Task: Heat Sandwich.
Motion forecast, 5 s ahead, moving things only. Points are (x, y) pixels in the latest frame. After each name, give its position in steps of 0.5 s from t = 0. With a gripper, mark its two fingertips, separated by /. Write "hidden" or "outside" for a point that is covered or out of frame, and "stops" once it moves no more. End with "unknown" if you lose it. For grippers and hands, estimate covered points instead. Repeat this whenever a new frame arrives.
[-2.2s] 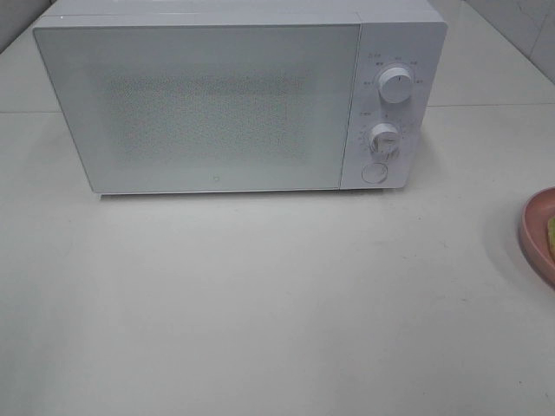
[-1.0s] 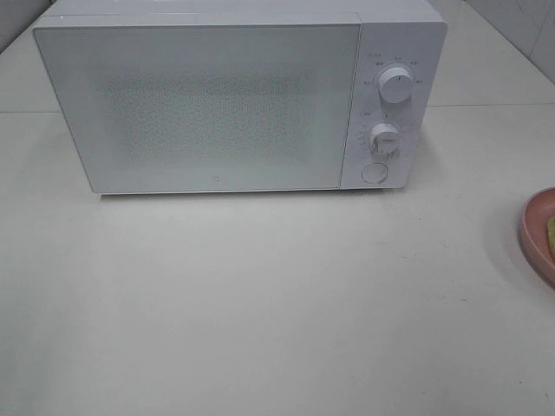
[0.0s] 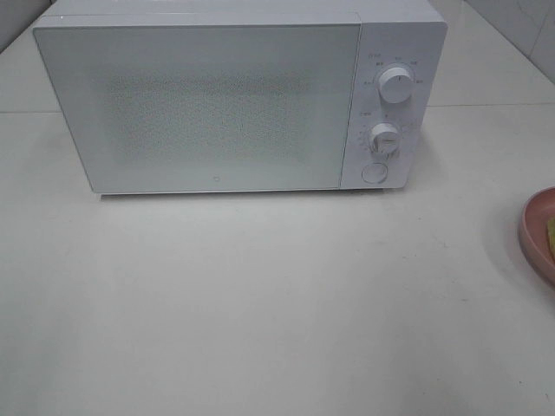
black robot gripper: outside (534, 98)/(535, 112) (488, 93)/(489, 107) (454, 115)/(455, 132) (439, 139)/(435, 167) (440, 157)/(434, 189) (421, 184)/(415, 212) (403, 211)/(396, 236) (413, 198)/(413, 216) (423, 189)/(429, 203) (428, 208)/(432, 219)

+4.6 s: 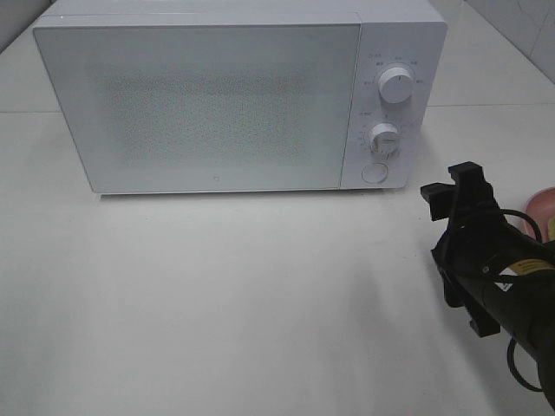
white microwave door: (208, 107) (208, 107) (208, 107) (208, 107) (208, 107) (208, 107) (208, 107) (208, 107) (194, 135) (171, 166) (127, 198)
black robot gripper: (426, 192)/(432, 206) (428, 212)/(432, 222) (425, 220)/(429, 227) (400, 206)/(403, 214) (379, 188)/(382, 196) (370, 173)/(373, 180) stops

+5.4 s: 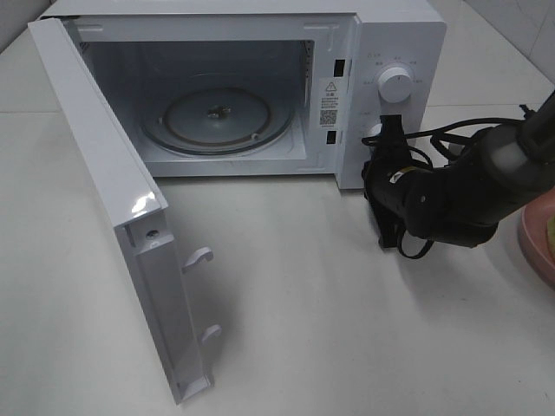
black robot gripper: (372, 169)/(374, 176) (374, 168)/(376, 175) (369, 180)/(369, 188) (353, 183)/(351, 192) (372, 226)/(380, 240) (458, 232)/(466, 248) (495, 227)/(508, 236) (518, 224)/(537, 224) (526, 231)/(553, 224) (511, 253)/(553, 236) (496, 274)/(553, 249)

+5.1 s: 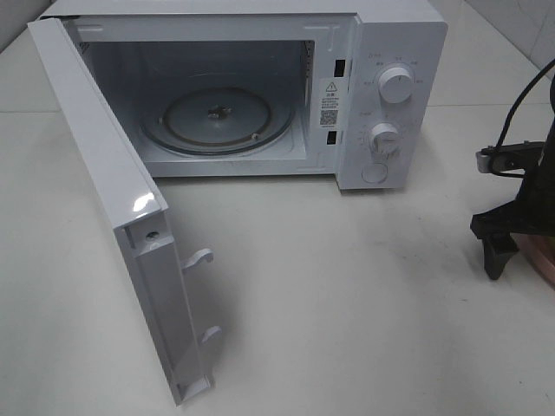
pink plate: (553, 238) (553, 238) (553, 238) (553, 238) hidden hidden hidden hidden (553, 222) (553, 229) (529, 241)
sandwich: hidden hidden hidden hidden hidden hidden hidden hidden hidden (553, 214) (534, 225)
black robot gripper: (493, 278)/(553, 251) (525, 272)/(551, 255) (535, 272)/(550, 258) (540, 273)/(550, 261) (546, 272)/(552, 260) (551, 272)/(553, 260) (553, 275)/(553, 264) (553, 282)/(553, 269) (552, 291)/(553, 277) (553, 308)/(553, 291) (538, 325)/(538, 305)

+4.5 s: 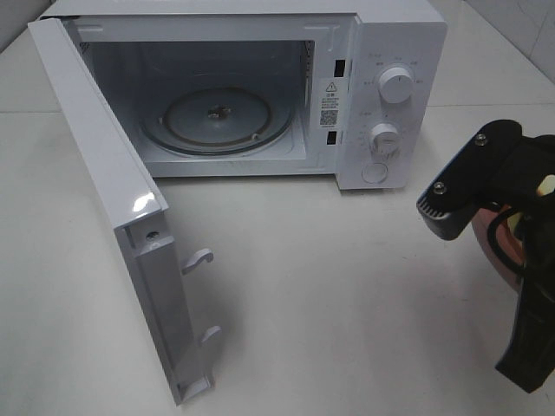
pink plate: (553, 229) (529, 241) (475, 252) (423, 259) (376, 262) (357, 247) (347, 229) (334, 218) (297, 217) (244, 191) (216, 175)
sandwich: (553, 214) (534, 225) (476, 235) (421, 241) (372, 244) (358, 230) (352, 212) (339, 201) (299, 202) (245, 177) (213, 162)
black robot gripper: (553, 308)/(553, 291) (538, 325)/(538, 305) (502, 329)/(500, 308) (470, 328)/(466, 307) (443, 320)/(437, 300) (434, 299)/(430, 279) (429, 276)/(427, 256) (417, 264)/(415, 245) (367, 261)/(366, 242) (301, 231)/(300, 215) (263, 211)/(261, 196)

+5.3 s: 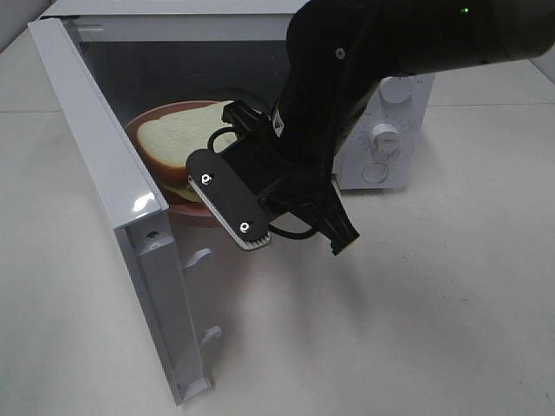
pink plate: (203, 163) (192, 152) (184, 139) (184, 125) (200, 115) (203, 109) (210, 104) (214, 114) stops
sandwich: (196, 150) (186, 141) (179, 130) (183, 116) (198, 106) (203, 102) (210, 98) (212, 107) stops
black robot gripper: (245, 197)/(244, 182) (230, 181)/(228, 167) (217, 166)/(215, 153) (212, 152)/(210, 140) (220, 143)/(219, 132) (222, 139)/(220, 127) (227, 134)/(225, 123) (229, 143)/(227, 129) (229, 151)/(226, 120) (239, 157)/(237, 122) (256, 168)/(253, 130)

